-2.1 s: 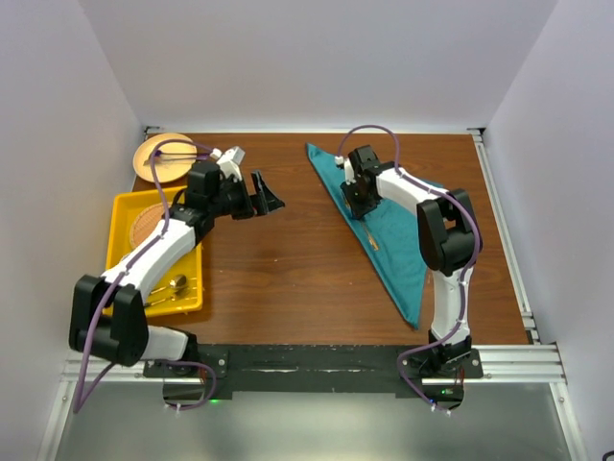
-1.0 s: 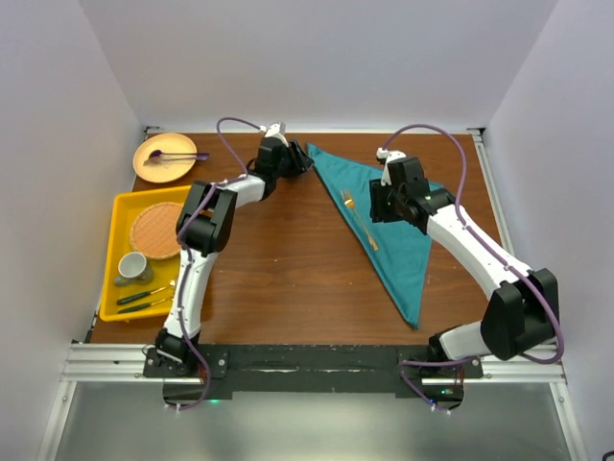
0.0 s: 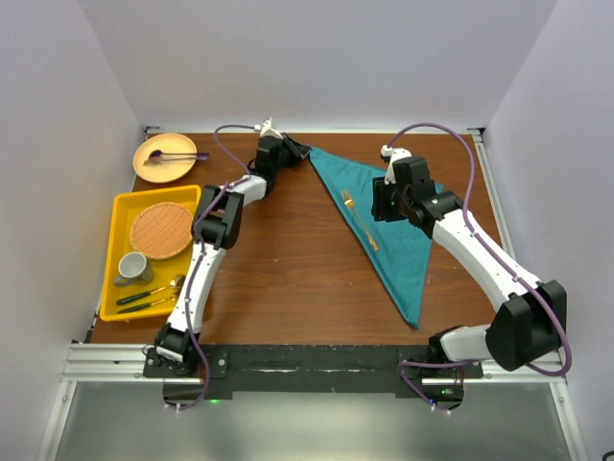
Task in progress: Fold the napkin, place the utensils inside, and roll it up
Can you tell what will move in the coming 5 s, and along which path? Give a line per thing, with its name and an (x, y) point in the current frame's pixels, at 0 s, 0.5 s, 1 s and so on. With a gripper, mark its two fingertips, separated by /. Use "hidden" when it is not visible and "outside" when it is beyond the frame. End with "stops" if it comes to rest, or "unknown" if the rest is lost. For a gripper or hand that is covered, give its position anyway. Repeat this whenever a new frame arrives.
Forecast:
teal cloth napkin: (390, 218) (390, 219) (393, 223) (397, 227) stops
robot's left gripper: (309, 148)/(310, 148) (319, 146)/(319, 146) (357, 172)/(357, 172) (371, 198)/(371, 198) (378, 208)/(378, 208) (374, 224)/(374, 224) (370, 229)/(375, 229) (369, 215)/(378, 217) (391, 291)/(395, 298) (406, 304)/(408, 316) (415, 315)/(415, 330)
robot's right gripper: (373, 211)/(384, 210) (372, 221)/(384, 221) (382, 220)/(395, 221) (388, 222)/(401, 223) (388, 226)/(402, 227) (388, 228)/(401, 230) (387, 229)/(400, 230) (393, 222)/(408, 224) (431, 183)/(454, 188) (418, 200)/(440, 204) (420, 201)/(442, 205)

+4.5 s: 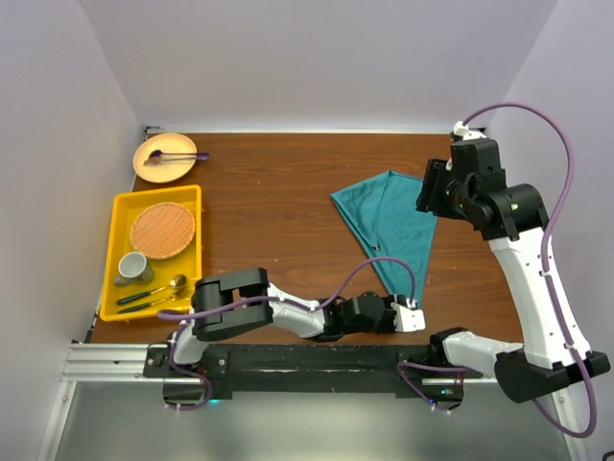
teal cloth napkin: (396, 229) (396, 229) (396, 228) (395, 226) (394, 218) (392, 213) (390, 209) stops
robot's left gripper: (406, 305)/(408, 317) (415, 315)/(415, 330) (417, 322)/(417, 327) (416, 303)/(416, 303) (393, 225)/(393, 225) (377, 199)/(377, 199) (358, 187)/(358, 187) (348, 190)/(349, 190) (342, 194)/(342, 194) (341, 190)/(341, 190) (328, 188)/(336, 184)
robot's right gripper: (419, 200)/(441, 204) (420, 201)/(442, 205) (418, 202)/(440, 205) (419, 200)/(440, 203) (413, 194)/(434, 198) (411, 193)/(431, 196) (408, 196)/(428, 200) (406, 198)/(426, 202) (401, 204)/(420, 208) (397, 210)/(416, 213) (387, 211)/(405, 215)

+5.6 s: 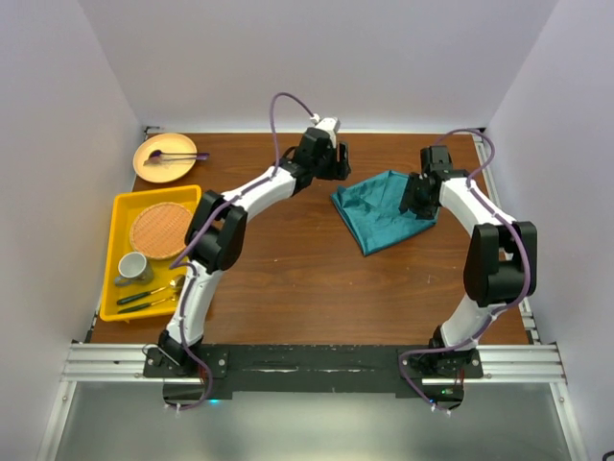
teal cloth napkin: (388, 208) (388, 208) (388, 208) (388, 208) (388, 208) (387, 209) (384, 210) (369, 220) (358, 229) stops
robot's left gripper: (332, 169)/(350, 171) (330, 181)/(344, 187) (325, 183)/(339, 189) (311, 180)/(330, 181) (274, 214)/(292, 208) (278, 216)/(295, 211) (276, 215)/(292, 209) (284, 238)/(300, 229) (297, 234)/(313, 218) (305, 225)/(311, 218) (305, 226)/(305, 226)
robot's right gripper: (403, 212)/(417, 216) (411, 219)/(423, 223) (417, 223)/(429, 227) (385, 211)/(406, 212) (343, 229)/(364, 217) (342, 230)/(360, 218) (345, 226)/(352, 222) (333, 229)/(334, 228) (318, 240)/(319, 240) (316, 242)/(318, 241) (302, 256)/(319, 244)

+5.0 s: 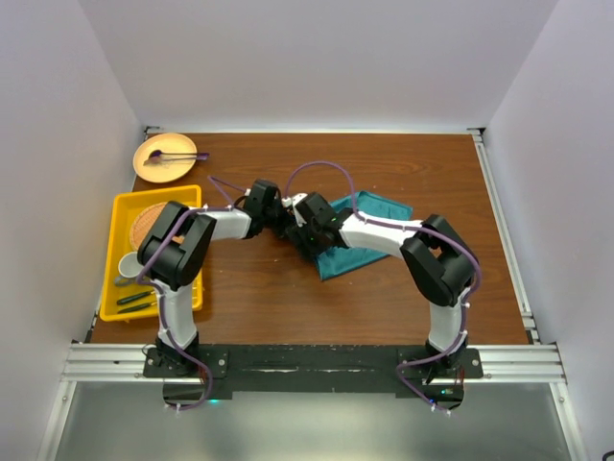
teal cloth napkin: (354, 231) (353, 231) (353, 231) (350, 231) (345, 231) (341, 233) (340, 234) stops
robot's left gripper: (305, 226)/(305, 226) (303, 228)/(303, 228) (298, 229)/(304, 224) (280, 227)/(292, 216) (268, 229)/(284, 218) (280, 239)/(293, 232) (288, 238)/(301, 224) (291, 232)/(305, 216) (288, 231)/(302, 219) (284, 229)/(298, 217) (267, 242)/(285, 232)
robot's right gripper: (302, 256)/(319, 244) (303, 257)/(322, 244) (302, 252)/(321, 239) (305, 248)/(319, 239) (308, 239)/(309, 239) (305, 239)/(305, 239) (304, 242)/(304, 242) (304, 242)/(304, 242) (304, 242)/(304, 242) (305, 244)/(305, 244) (298, 247)/(312, 241)

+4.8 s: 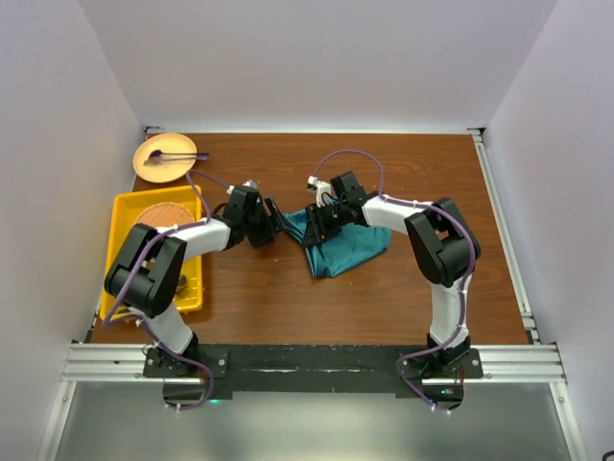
robot's left gripper: (273, 238)/(291, 228) (249, 231)/(268, 221) (237, 239)/(255, 228) (240, 242)/(257, 232) (239, 243)/(256, 233) (239, 245)/(255, 234) (250, 251)/(265, 240) (277, 255)/(289, 245) (284, 244)/(294, 234) (297, 235)/(302, 230) (307, 232)/(310, 230)
robot's right gripper: (302, 245)/(310, 242) (295, 251)/(313, 239) (299, 255)/(309, 247) (295, 254)/(304, 246) (291, 251)/(300, 244) (295, 254)/(300, 250) (297, 250)/(297, 250) (306, 245)/(306, 245) (307, 238)/(307, 238) (313, 235)/(314, 235) (319, 237)/(319, 237)

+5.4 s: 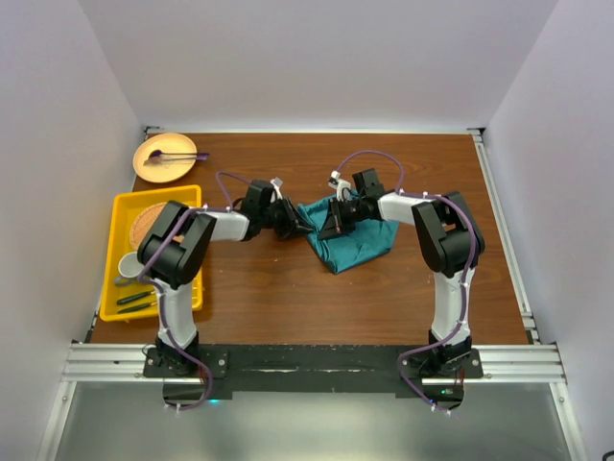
robot's right gripper: (319, 238)/(319, 238) (320, 237)/(321, 237) (310, 229)/(321, 224) (326, 258)/(330, 256) (339, 256)/(343, 254) (325, 235)/(336, 230) (311, 241)/(319, 236) (312, 245)/(322, 240) (317, 244)/(322, 241) (318, 243)/(322, 241) (313, 249)/(325, 242)

